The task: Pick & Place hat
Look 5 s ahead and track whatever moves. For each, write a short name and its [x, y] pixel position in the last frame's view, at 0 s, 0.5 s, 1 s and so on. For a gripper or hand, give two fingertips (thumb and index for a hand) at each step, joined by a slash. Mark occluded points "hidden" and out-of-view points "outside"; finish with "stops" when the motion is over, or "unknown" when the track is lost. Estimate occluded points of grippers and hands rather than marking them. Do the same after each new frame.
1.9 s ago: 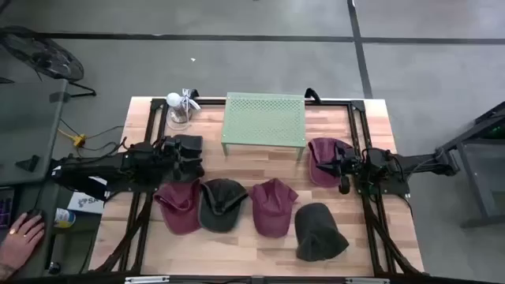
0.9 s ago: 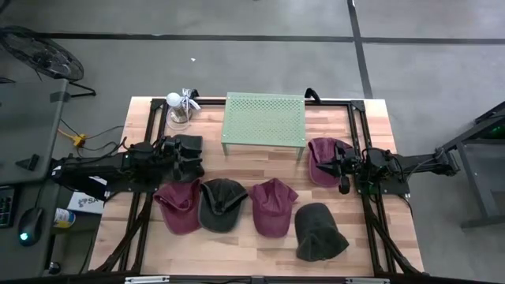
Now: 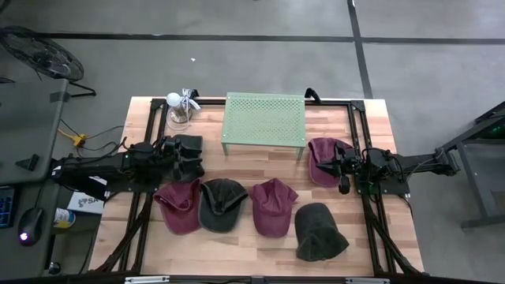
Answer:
robot's right gripper: [315, 165]/[315, 165] [315, 165]/[315, 165] [315, 165]/[315, 165] [315, 165]/[315, 165] [322, 159]/[322, 159] [346, 137]/[346, 137] [347, 141]/[352, 140] [341, 142]/[357, 143] [342, 147]/[357, 150] [341, 149]/[356, 152] [345, 149]/[351, 151]

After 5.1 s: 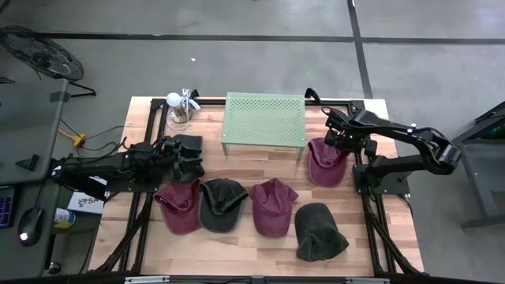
maroon baseball cap: [328, 162] [326, 162] [331, 160] [342, 151] [346, 127] [325, 122] [304, 128] [293, 120] [279, 124] [278, 126] [281, 128]
robot's left gripper: [202, 154]/[203, 162] [202, 154]/[203, 162] [202, 154]/[203, 162] [202, 154]/[203, 162] [202, 154]/[203, 162] [202, 154]/[203, 162] [202, 153]/[203, 161] [201, 146]/[201, 151] [198, 130]/[197, 138] [226, 128]/[228, 138] [251, 120]/[254, 130]
robot's right gripper: [345, 149]/[351, 151] [347, 151]/[347, 151] [351, 145]/[351, 145] [356, 130]/[356, 130] [357, 111]/[357, 111] [338, 108]/[338, 108] [320, 104]/[320, 104] [307, 101]/[307, 101] [292, 104]/[292, 104] stops

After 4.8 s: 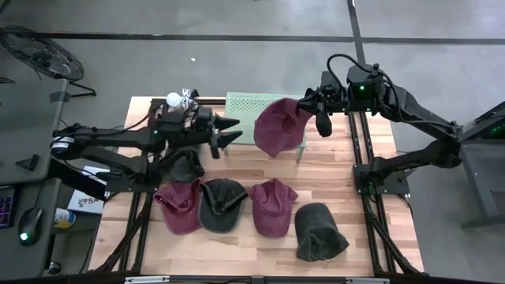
maroon baseball cap: [281, 126] [282, 129] [281, 130] [278, 130] [266, 126] [256, 104] [250, 82] [250, 78] [251, 79] [261, 84] [270, 88]
robot's left gripper: [241, 123]/[244, 133] [261, 116]/[266, 126] [263, 116]/[266, 121] [267, 122]/[267, 123] [268, 116]/[268, 117] [254, 83]/[254, 84] [244, 68]/[245, 68] [240, 62]/[240, 63] [243, 65]/[243, 66] [248, 71]/[248, 72] [251, 75]/[252, 79]
robot's right gripper: [294, 104]/[294, 104] [294, 107]/[294, 107] [294, 107]/[294, 107] [295, 104]/[295, 103] [302, 97]/[307, 85] [308, 105]/[313, 88] [284, 116]/[289, 98] [262, 122]/[268, 107] [251, 116]/[259, 102] [254, 112]/[256, 109] [270, 112]/[271, 112]

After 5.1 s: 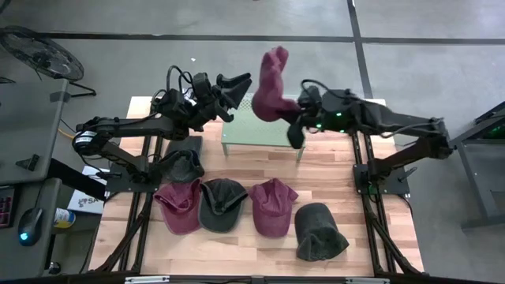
maroon baseball cap: [272, 89] [300, 96] [306, 113] [304, 126] [301, 128] [297, 130] [297, 114] [298, 113] [298, 112] [298, 110] [298, 116]
robot's left gripper: [251, 75]/[252, 81] [265, 100]/[265, 110] [275, 118]/[273, 126] [275, 128]/[272, 136] [279, 135]/[275, 142] [275, 144]/[274, 145] [278, 136]/[278, 136] [279, 136]/[279, 136] [279, 135]/[279, 135] [279, 132]/[279, 133] [280, 130]/[279, 133]
robot's right gripper: [276, 112]/[277, 112] [309, 121]/[309, 121] [317, 139]/[317, 139] [320, 144]/[320, 143] [316, 145]/[316, 145] [313, 142]/[313, 142] [327, 124]/[328, 114] [331, 103]/[334, 86] [309, 106]/[311, 88] [318, 93]/[319, 89] [318, 97]/[319, 95]

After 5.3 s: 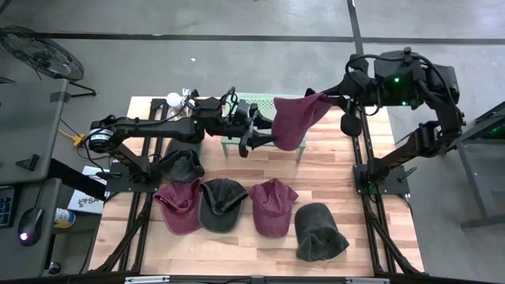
maroon baseball cap: [297, 119] [297, 116] [286, 116] [285, 117] [284, 120] [285, 125] [285, 126] [284, 123] [284, 120] stops
robot's left gripper: [280, 126]/[278, 138] [245, 97]/[249, 110] [235, 95]/[240, 109] stops
robot's right gripper: [319, 98]/[319, 96] [309, 100]/[309, 97] [295, 102]/[295, 100] [294, 101]/[294, 99] [287, 99]/[288, 97] [288, 98]/[288, 96] [284, 100]/[284, 99] [285, 95]/[285, 94] [284, 93]/[285, 91] [284, 93]/[284, 92] [285, 93]/[286, 87]

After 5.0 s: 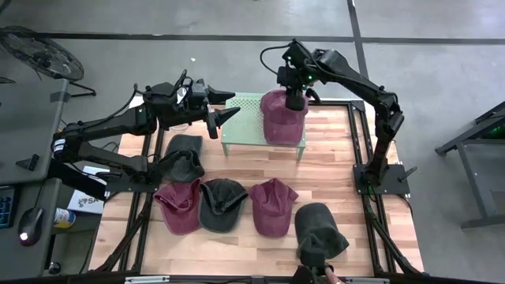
dark gray baseball cap: [319, 234] [319, 234] [319, 234] [319, 234] [319, 234] [319, 234] [319, 234] [319, 234] [319, 239] [319, 244] [319, 244]
hand on the right: [319, 279]/[327, 269] [335, 282]/[342, 275] outside outside outside outside outside outside outside outside outside
robot's left gripper: [236, 95]/[240, 108] [236, 96]/[240, 109] [236, 98]/[240, 111] [238, 105]/[241, 117] [238, 108]/[241, 120] [237, 111]/[240, 124] stops
robot's right gripper: [285, 93]/[286, 87] [291, 89]/[294, 79] [309, 113]/[311, 104] [317, 157]/[318, 149] [316, 197]/[314, 189] [314, 210]/[311, 198] [315, 213]/[312, 201] [314, 215]/[312, 206] [313, 212]/[313, 210] [314, 215]/[314, 215] [315, 215]/[314, 209]

